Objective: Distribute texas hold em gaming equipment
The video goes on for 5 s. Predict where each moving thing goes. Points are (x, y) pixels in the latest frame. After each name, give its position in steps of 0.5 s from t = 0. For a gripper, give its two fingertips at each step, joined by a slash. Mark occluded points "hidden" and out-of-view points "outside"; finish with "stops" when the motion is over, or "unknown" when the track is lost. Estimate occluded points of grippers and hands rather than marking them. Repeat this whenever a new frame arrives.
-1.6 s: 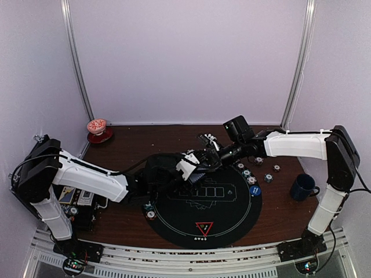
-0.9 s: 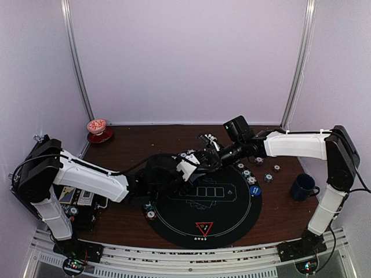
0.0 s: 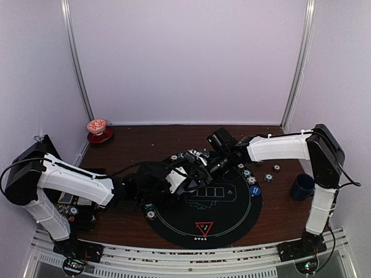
deck of blue-backed cards: (184, 187) (181, 192) (178, 197) (178, 198) (178, 198) (177, 198) (177, 197) (177, 197) stops
blue-backed playing card: (185, 186) (182, 191) (180, 196) (179, 197) (179, 197) (178, 196) (178, 195) (178, 196) (179, 197) stops
left gripper: (187, 183)/(185, 194) (183, 188)/(181, 198) (179, 192)/(177, 203) stops
right gripper: (188, 181)/(193, 189) (185, 184)/(190, 191) (182, 187)/(187, 192) (183, 188)/(188, 193) (185, 188)/(189, 193) (187, 185)/(191, 190) (192, 179)/(196, 182) (190, 181)/(194, 184) (185, 188)/(188, 192) (183, 191)/(186, 195) (183, 191)/(186, 196)

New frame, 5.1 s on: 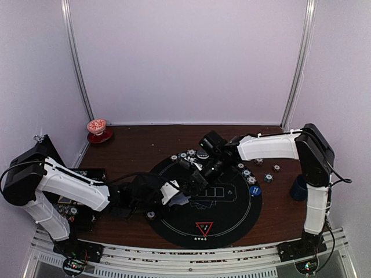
deck of blue-backed cards: (179, 200) (178, 200) (178, 201) (177, 200) (177, 200) (177, 200) (175, 196) (174, 191) stops
blue-backed playing card: (180, 199) (179, 199) (179, 200) (181, 198) (181, 197) (181, 198) (212, 178) (236, 182) (243, 186) (252, 196) (254, 204)
left gripper: (180, 195)/(178, 205) (180, 195)/(178, 206) (180, 196)/(178, 206) (180, 195)/(177, 205) (180, 195)/(177, 205) (180, 195)/(177, 205) (178, 190)/(175, 200) (177, 186)/(174, 196) stops
right gripper: (183, 191)/(187, 196) (183, 192)/(186, 196) (183, 192)/(186, 197) (188, 192)/(190, 194) (189, 192)/(191, 195) (187, 193)/(189, 195) (217, 177)/(218, 179) (241, 181)/(242, 183) (248, 183)/(250, 185) (256, 193)/(258, 194) (258, 201)/(260, 202)

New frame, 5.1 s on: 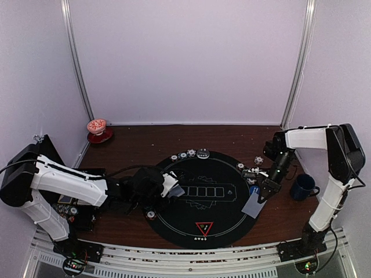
right gripper: (259, 202)/(260, 203) (257, 200)/(261, 202) (255, 199)/(261, 201) (229, 176)/(236, 179) (205, 158)/(212, 162) (191, 169)/(199, 174) (178, 180)/(185, 186) (175, 182)/(182, 189) (176, 182)/(183, 188) (181, 185)/(186, 189) (184, 183)/(187, 185)

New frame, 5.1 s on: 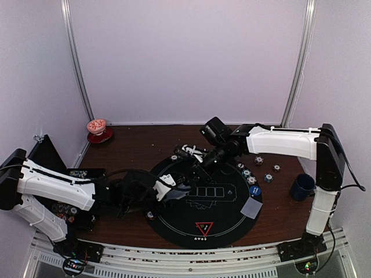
deck of blue-backed cards: (173, 195) (173, 195) (172, 191) (168, 186) (168, 186) (168, 186) (168, 186) (168, 186) (168, 187) (169, 190) (169, 191)
blue-backed playing card: (179, 191) (190, 170) (175, 151) (164, 162) (160, 168) (159, 173) stops
blue-backed playing card: hidden (173, 193) (172, 189) (169, 185) (168, 184) (168, 185) (168, 185) (168, 185) (169, 186) (170, 188) (170, 190)
left gripper: (176, 190)/(173, 200) (175, 189)/(173, 200) (173, 185)/(170, 196) (169, 181)/(167, 192) (168, 180)/(166, 191) (169, 181)/(166, 191) (169, 181)/(166, 191) (169, 181)/(166, 192) (169, 182)/(167, 192) (171, 184)/(168, 195) (171, 186)/(168, 196)
right gripper: (185, 183)/(187, 185) (197, 164)/(199, 166) (182, 146)/(183, 148) (170, 159)/(171, 161) (168, 165)/(171, 167) (169, 168)/(173, 171) (170, 168)/(176, 172) (174, 162)/(182, 167) (183, 158)/(192, 161) (181, 166)/(191, 170) (177, 173)/(185, 178)

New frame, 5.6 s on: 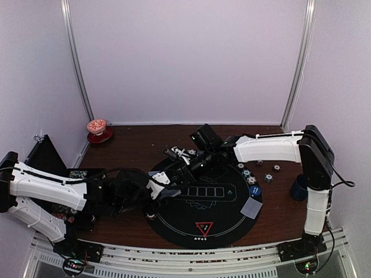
blue-backed playing card: (169, 191) (169, 192) (170, 192) (172, 192) (173, 191) (178, 185) (201, 165) (220, 157) (222, 158) (224, 157) (220, 156)
right gripper: (170, 181)/(178, 188) (171, 181)/(178, 188) (174, 182)/(179, 187) (177, 183)/(180, 186) (179, 183)/(181, 185) (185, 176)/(187, 178) (206, 158)/(208, 160) (224, 151)/(226, 153) (225, 153)/(227, 154) (227, 152)/(229, 153) (222, 151)/(224, 152)

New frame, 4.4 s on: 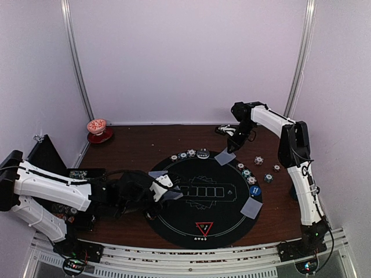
right gripper: (228, 152)/(230, 153) (223, 151)/(224, 152) (220, 152)/(223, 153) (223, 139)/(231, 144) (220, 130)/(230, 138) (194, 162)/(202, 169) (175, 183)/(183, 188) (174, 183)/(181, 189) (176, 183)/(182, 189) (178, 184)/(183, 188) (180, 185)/(184, 188)

